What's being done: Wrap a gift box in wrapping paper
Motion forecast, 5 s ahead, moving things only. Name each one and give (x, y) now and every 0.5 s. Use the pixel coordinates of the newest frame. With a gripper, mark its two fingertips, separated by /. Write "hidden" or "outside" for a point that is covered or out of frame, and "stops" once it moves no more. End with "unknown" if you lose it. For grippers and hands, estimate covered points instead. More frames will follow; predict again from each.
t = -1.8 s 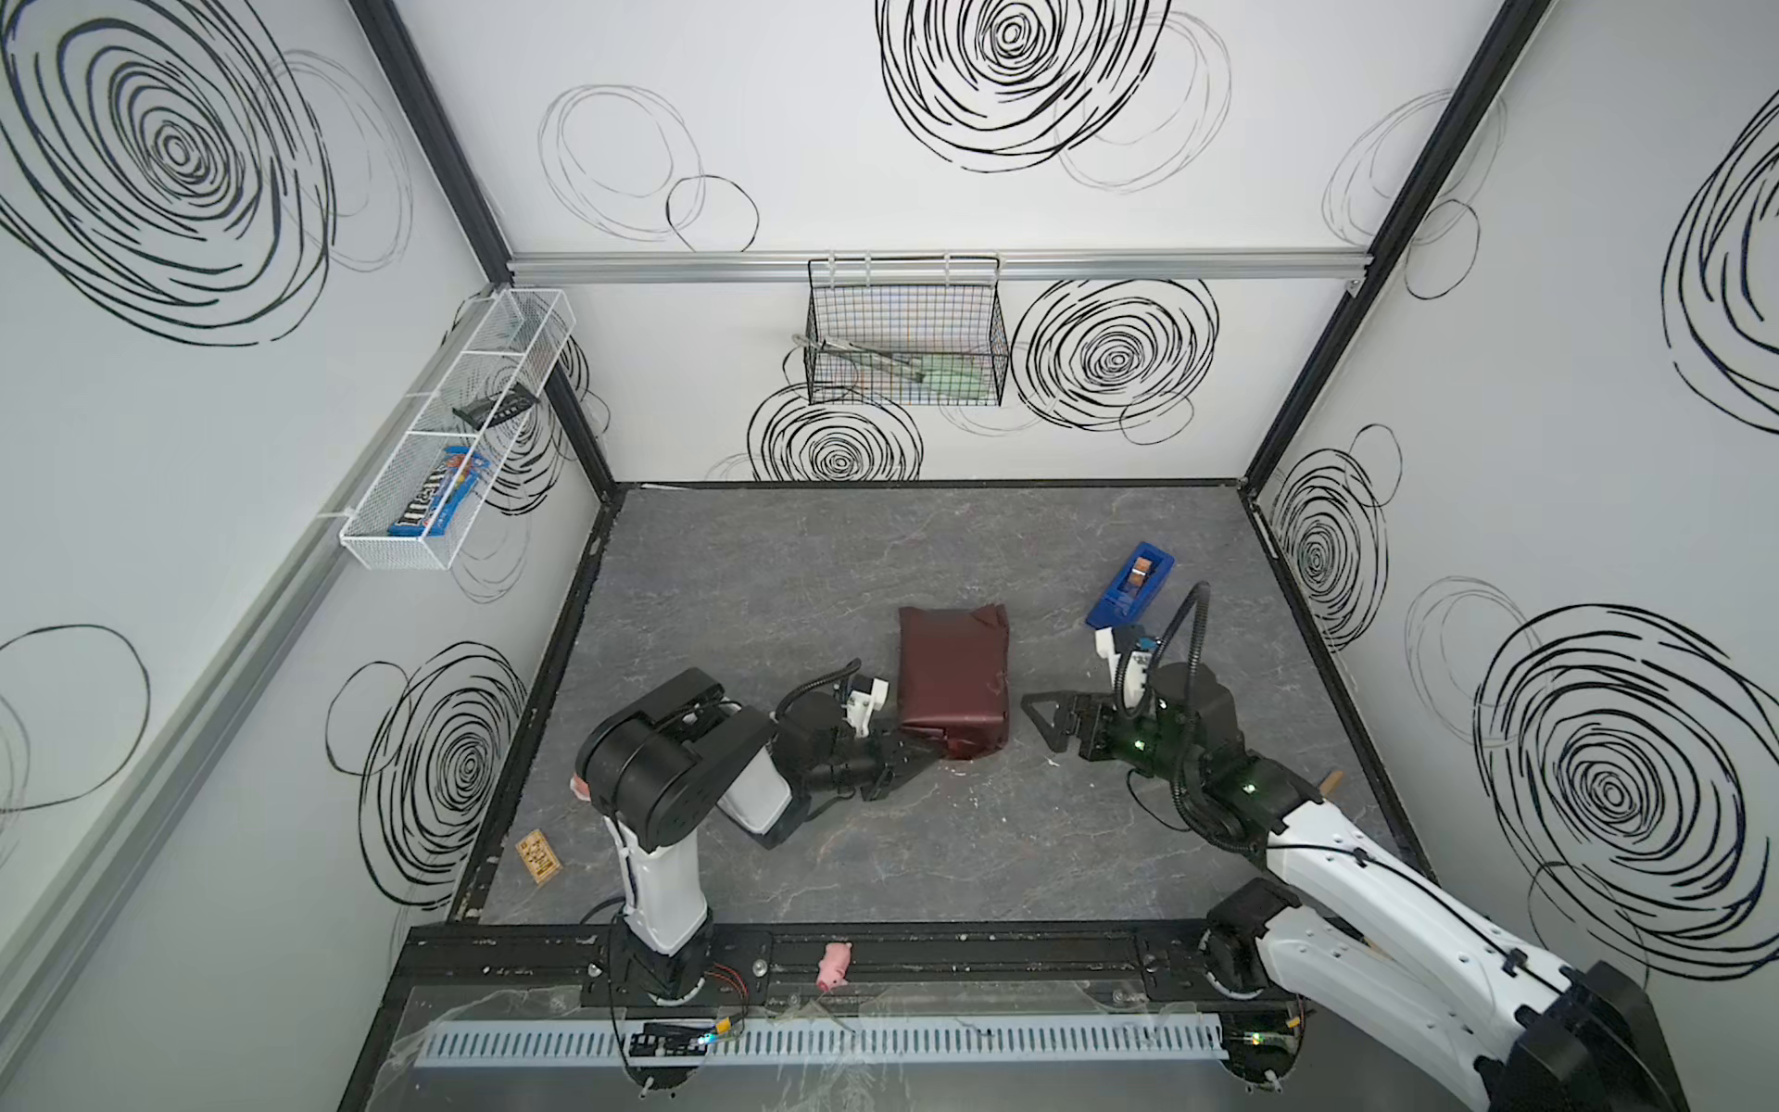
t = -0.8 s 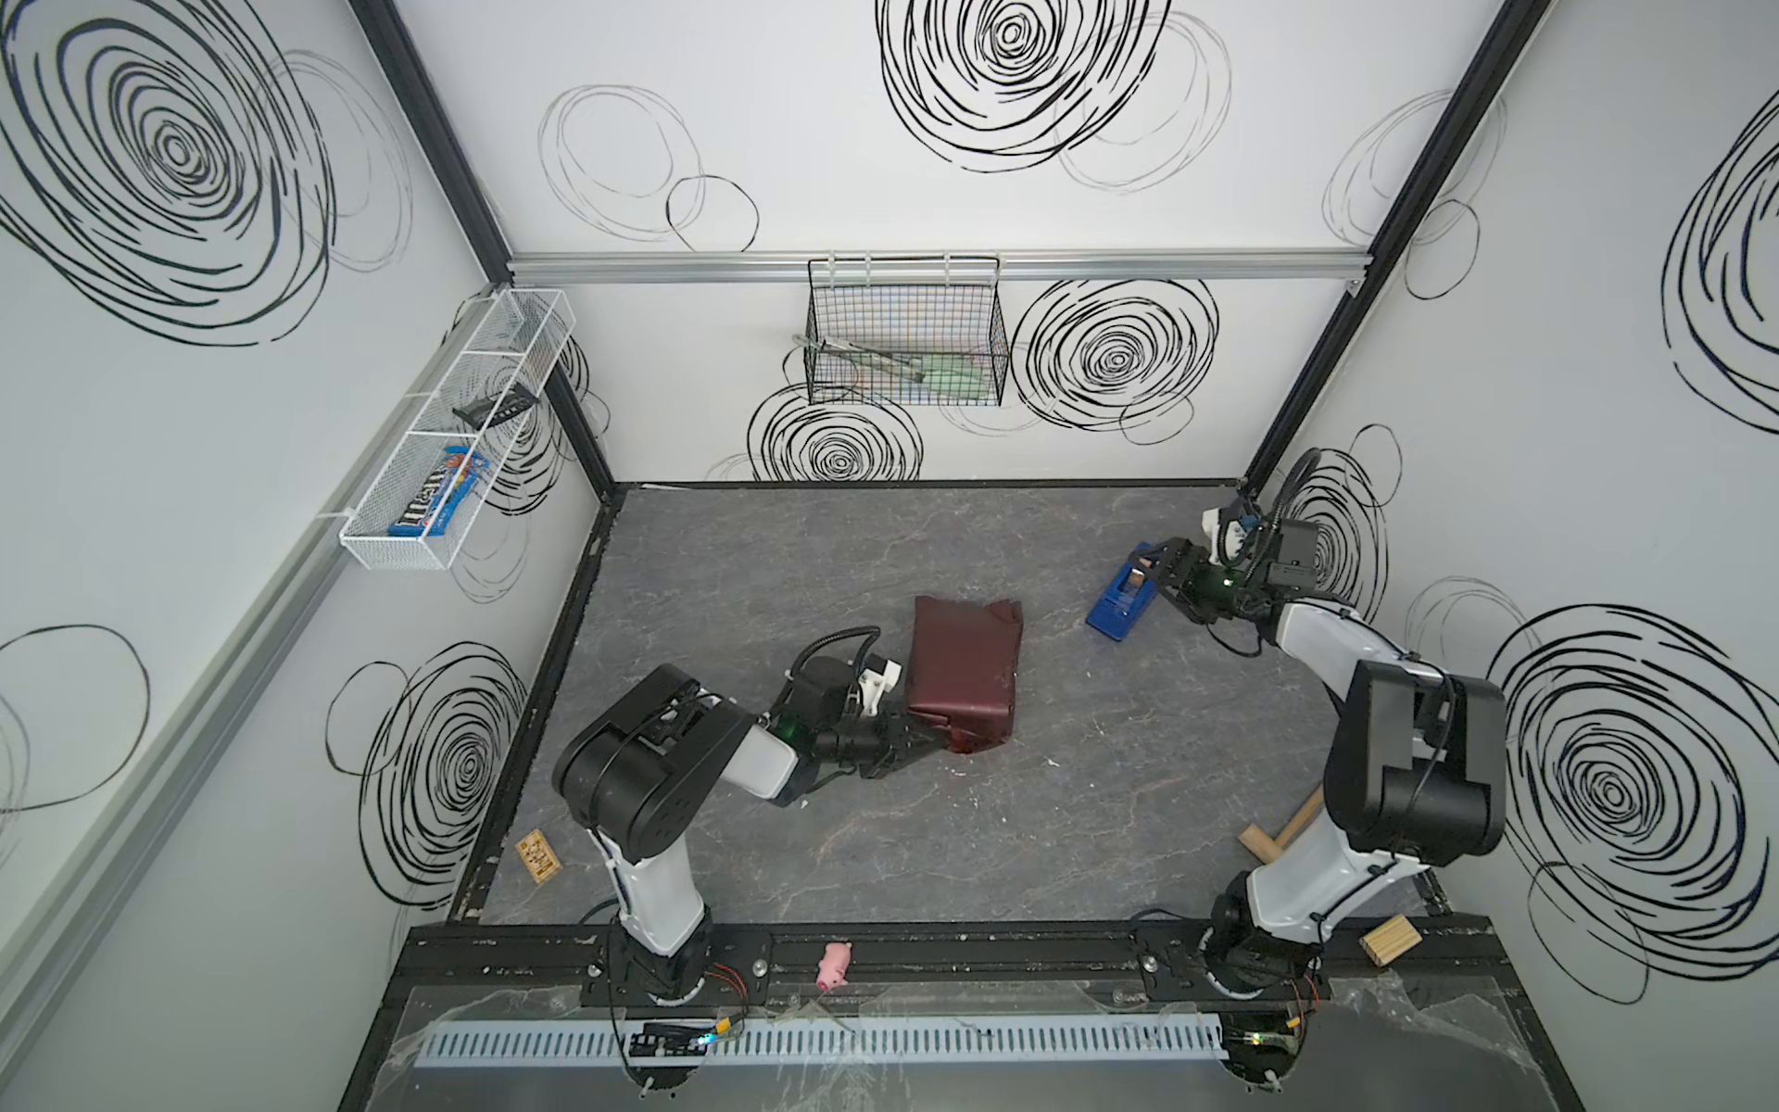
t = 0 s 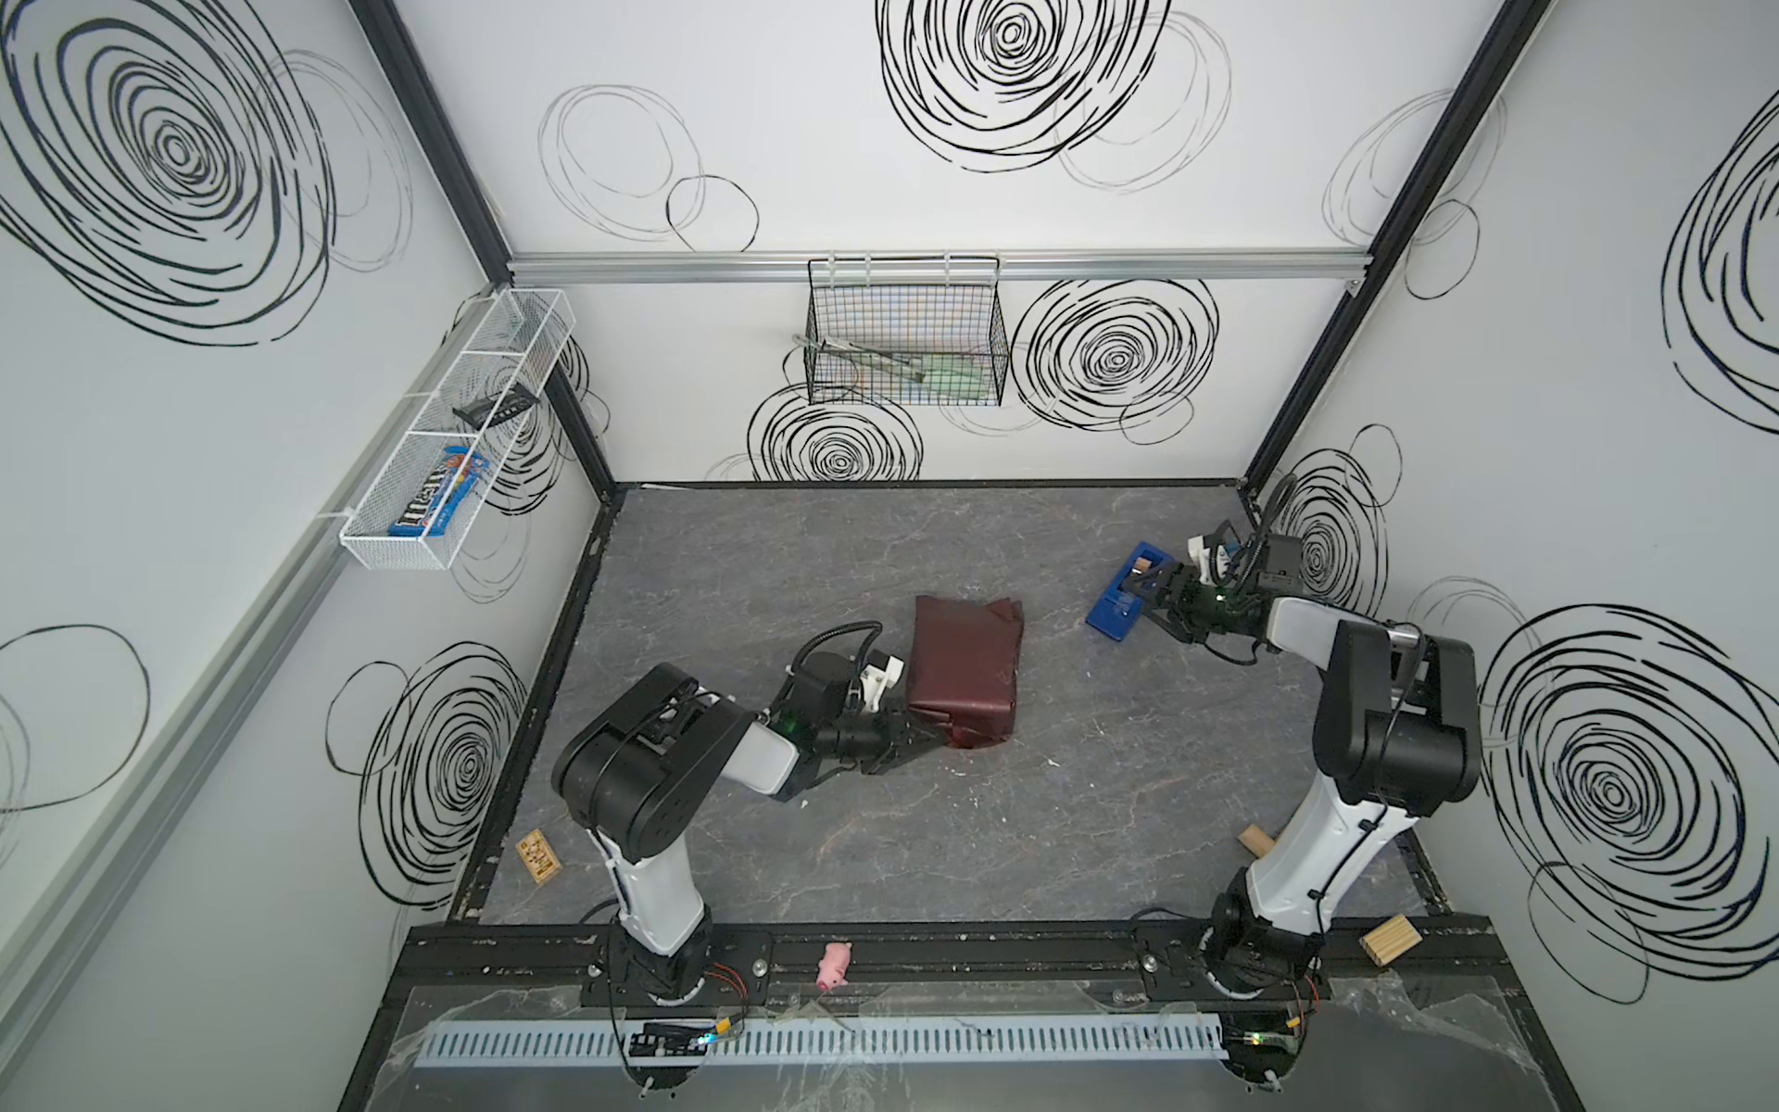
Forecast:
piece of clear tape: hidden hidden hidden hidden hidden (1126, 592) (1126, 589) (1124, 581) (1110, 606) (1101, 621) (1097, 623)
right gripper: (1129, 573)/(1137, 595) (1126, 578)/(1134, 597) (1126, 581)/(1132, 595) (1126, 583)/(1129, 593) (1126, 585)/(1127, 592) (1127, 585)/(1127, 591) (1129, 581)/(1129, 586) (1123, 571)/(1123, 576) (1107, 602)/(1107, 608) (1098, 621)/(1098, 627) (1095, 623)/(1095, 628)

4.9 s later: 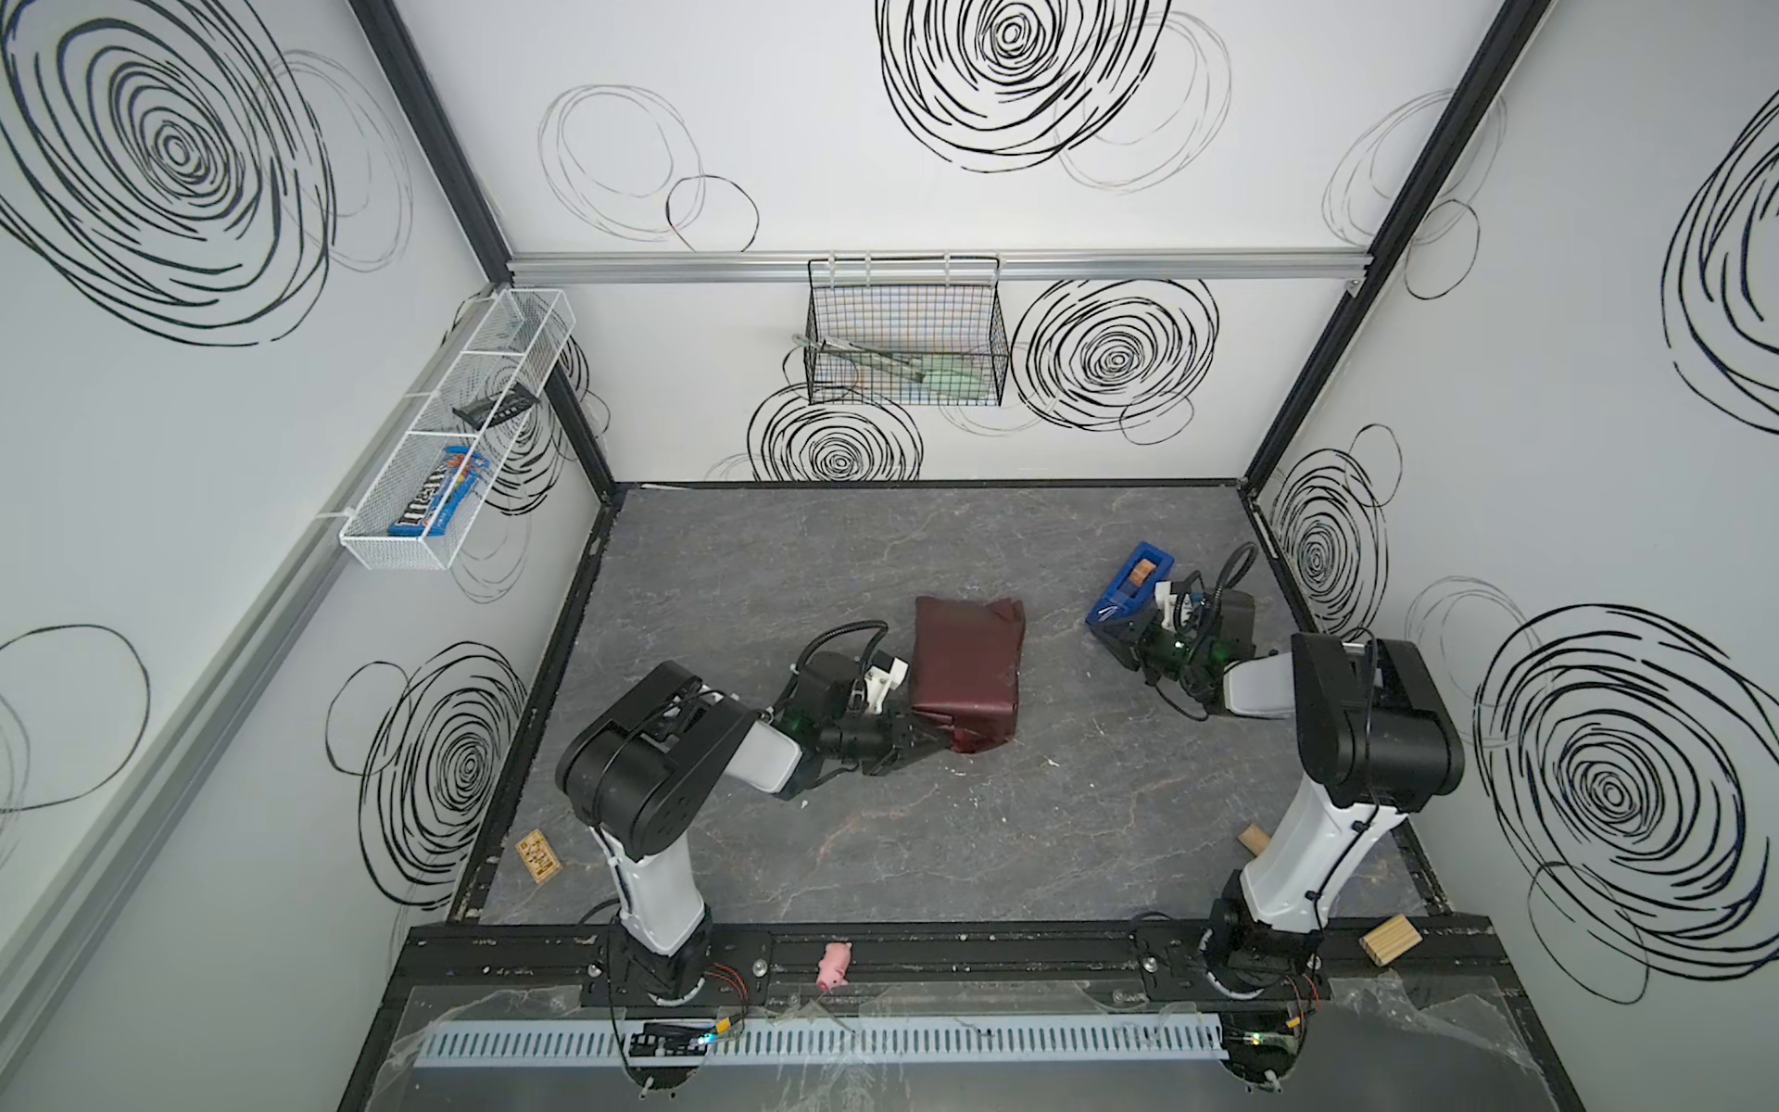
piece of clear tape: (1098, 623) (1096, 623) (1094, 624) (1092, 627) (1074, 640) (1053, 657) (1038, 674) (1017, 706) (977, 781) (962, 764) (965, 747)
right gripper: (1095, 623)/(1095, 628) (1093, 623)/(1093, 628) (1091, 624)/(1091, 630) (1090, 625)/(1090, 631) (1071, 634)/(1071, 639) (1050, 649)/(1050, 655) (1035, 665)/(1035, 671) (1014, 698)/(1014, 704) (975, 776)/(975, 781) (960, 762)/(960, 768) (962, 750)/(962, 756)

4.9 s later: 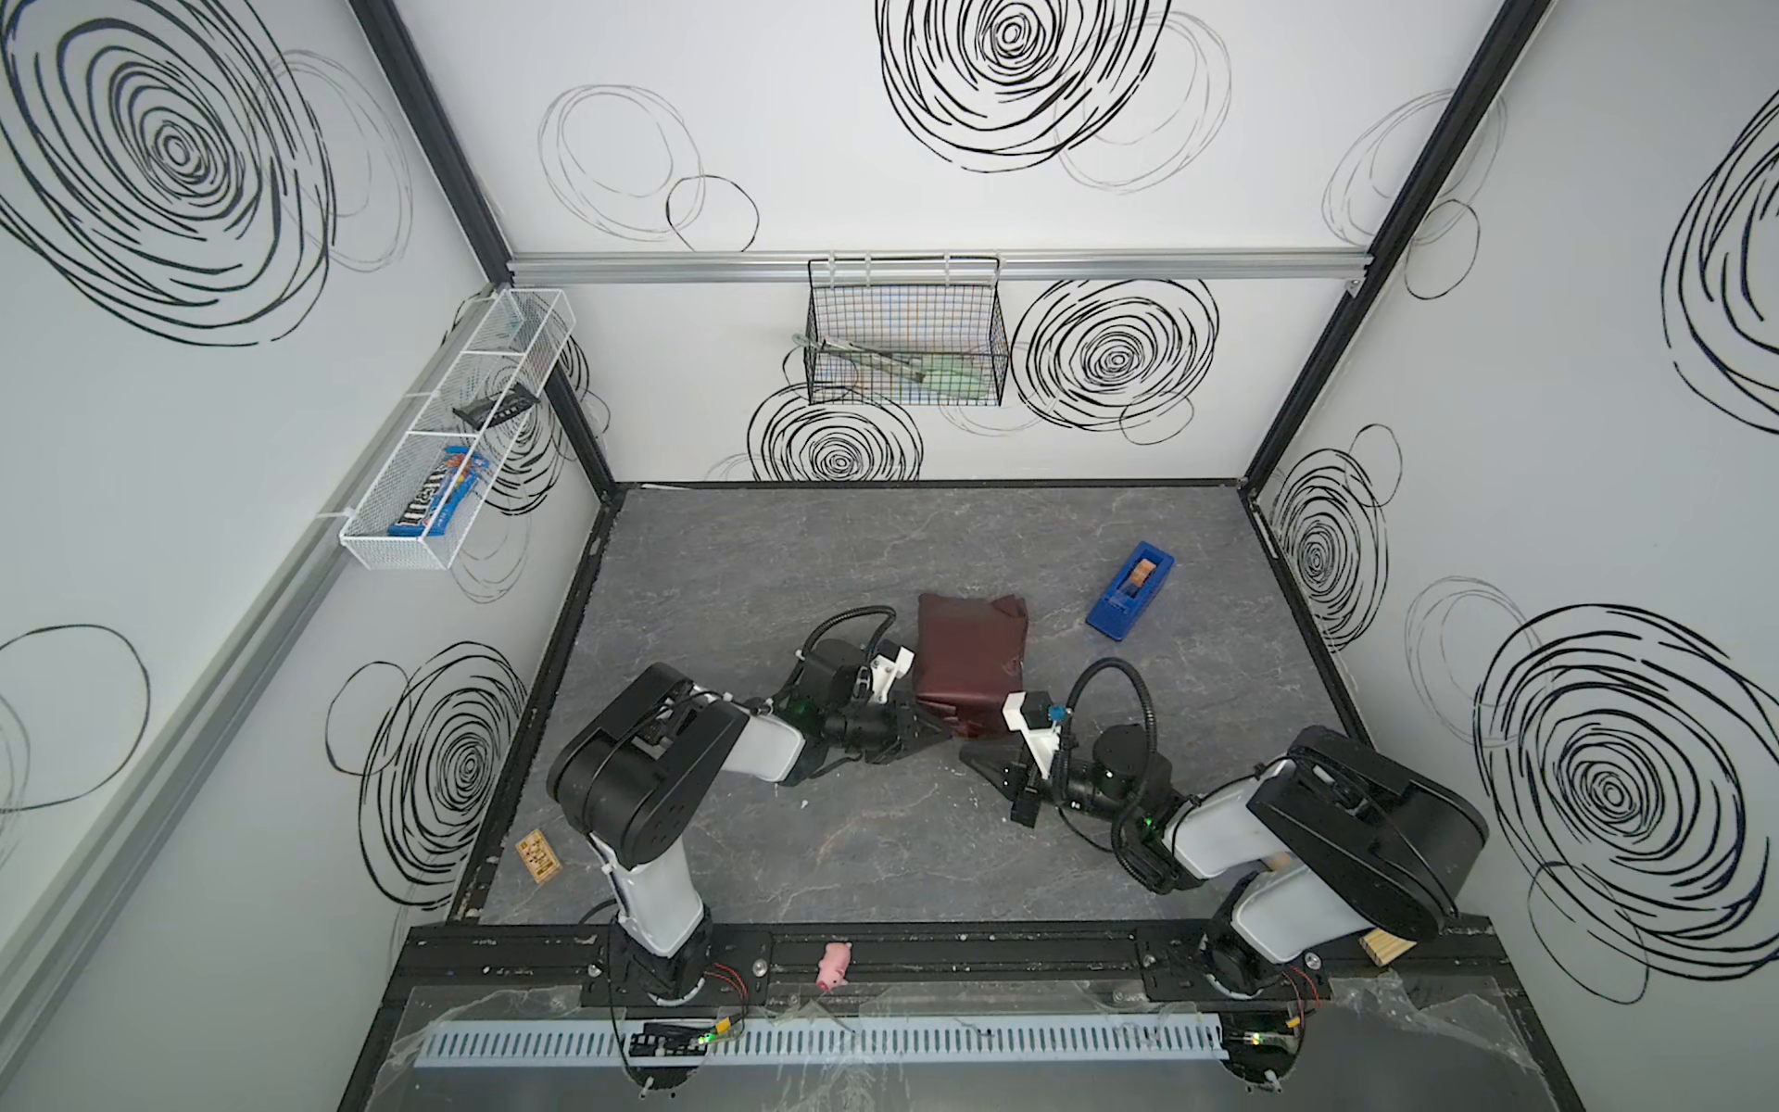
piece of clear tape: (965, 751) (966, 734) (967, 718) stops
right gripper: (962, 753)/(962, 759) (964, 738)/(964, 744) (966, 723)/(966, 729) (968, 714)/(968, 719) (970, 707)/(970, 713) (972, 706)/(972, 712) (973, 714)/(973, 719) (972, 727)/(972, 732) (970, 734)/(970, 739) (967, 714)/(967, 720) (973, 714)/(970, 723)

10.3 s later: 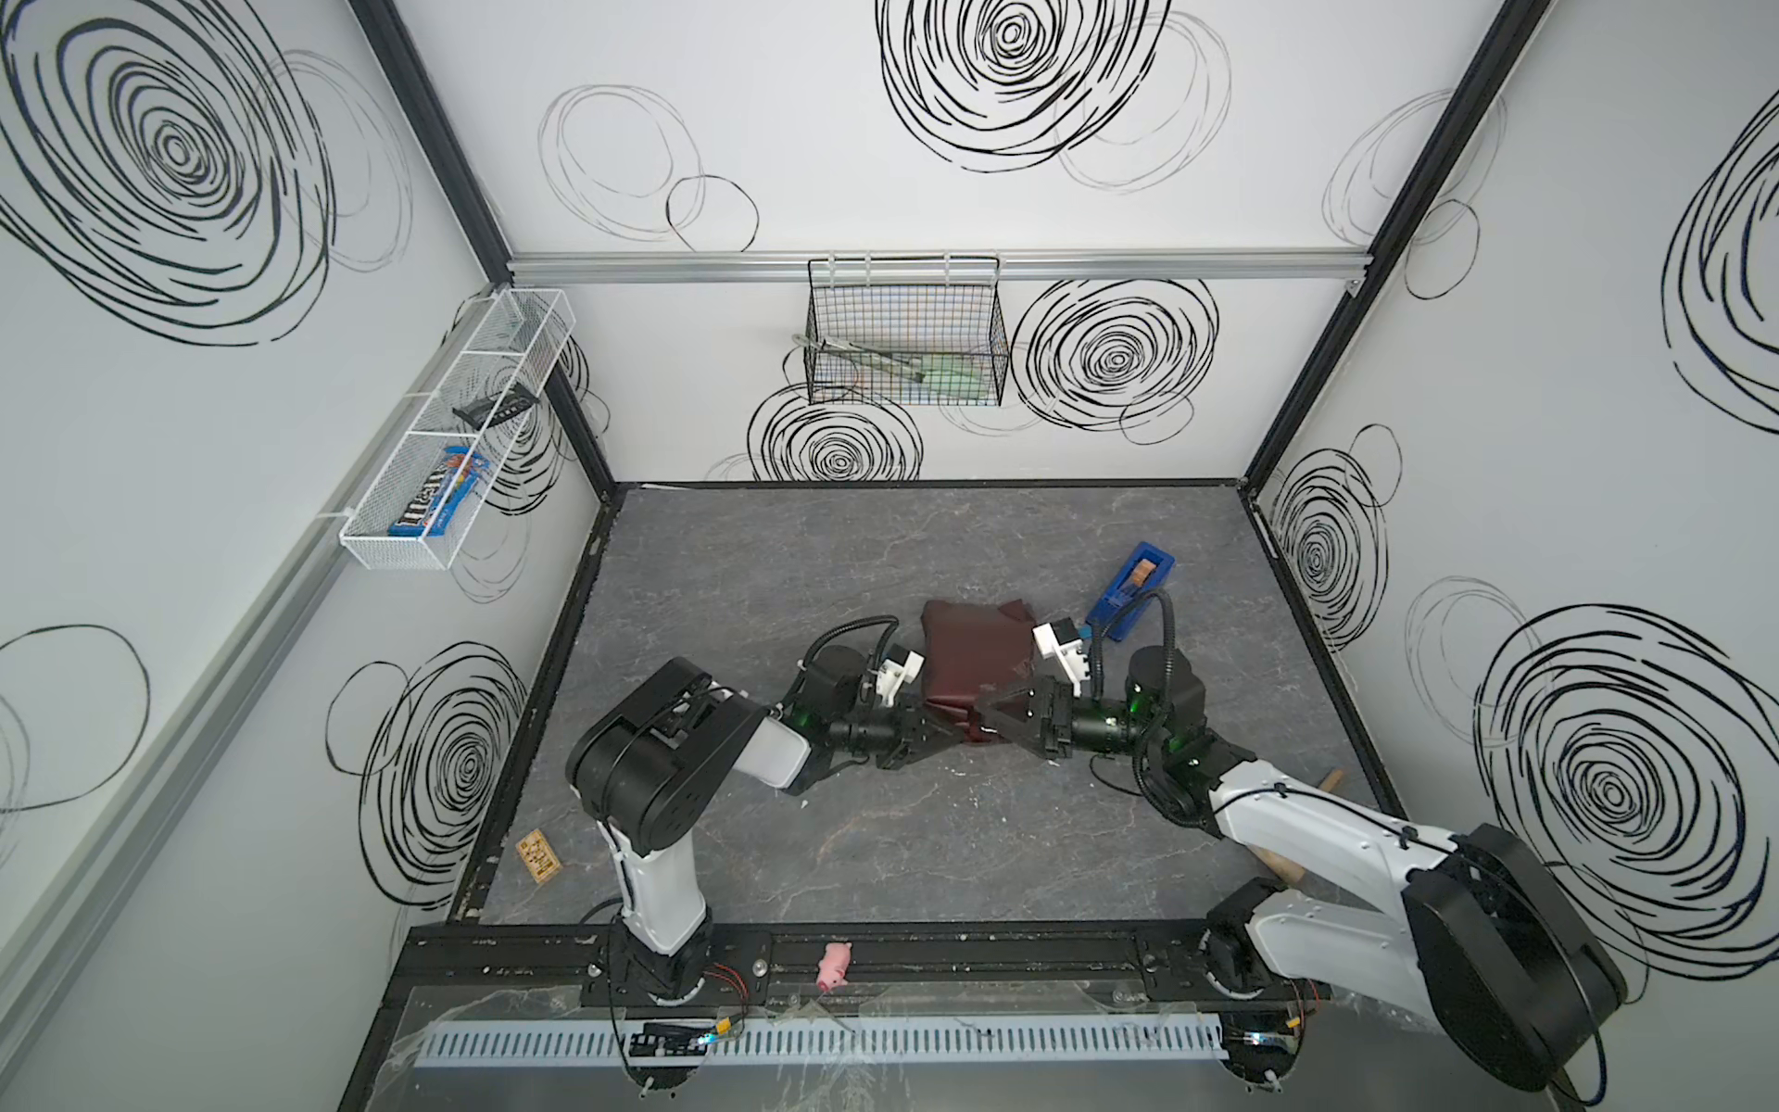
right gripper: (984, 695)/(981, 720) (977, 684)/(977, 720) (976, 673)/(980, 718) (976, 666)/(981, 715) (973, 662)/(987, 714) (978, 662)/(990, 717) (978, 667)/(995, 723) (986, 673)/(1004, 727) (993, 680)/(1012, 731) (1030, 662)/(1031, 718) (1021, 678)/(1020, 721)

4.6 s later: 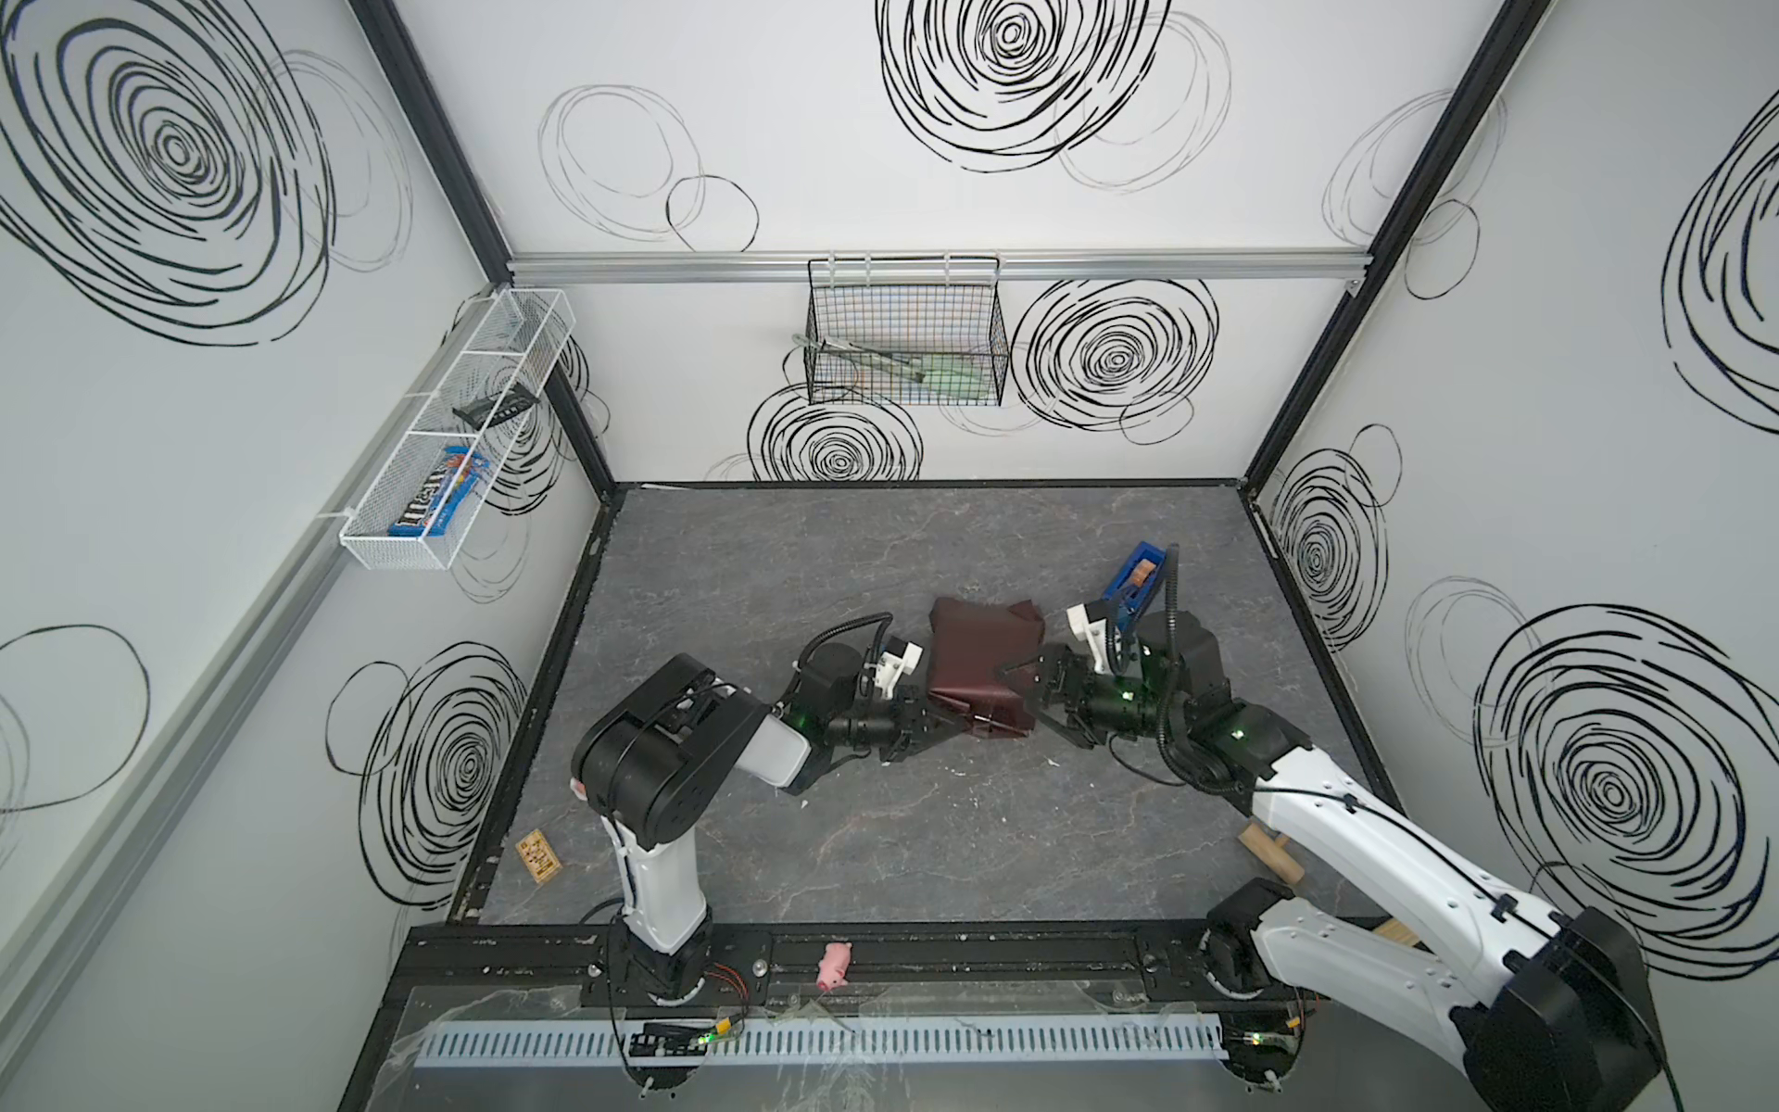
right gripper: (1042, 653)/(1037, 712) (1017, 681)/(1017, 722) (992, 710)/(997, 733) (978, 742)/(986, 753) (979, 753)/(987, 764) (975, 745)/(984, 756) (972, 745)/(980, 754) (971, 748)/(978, 756) (972, 755)/(978, 763) stops

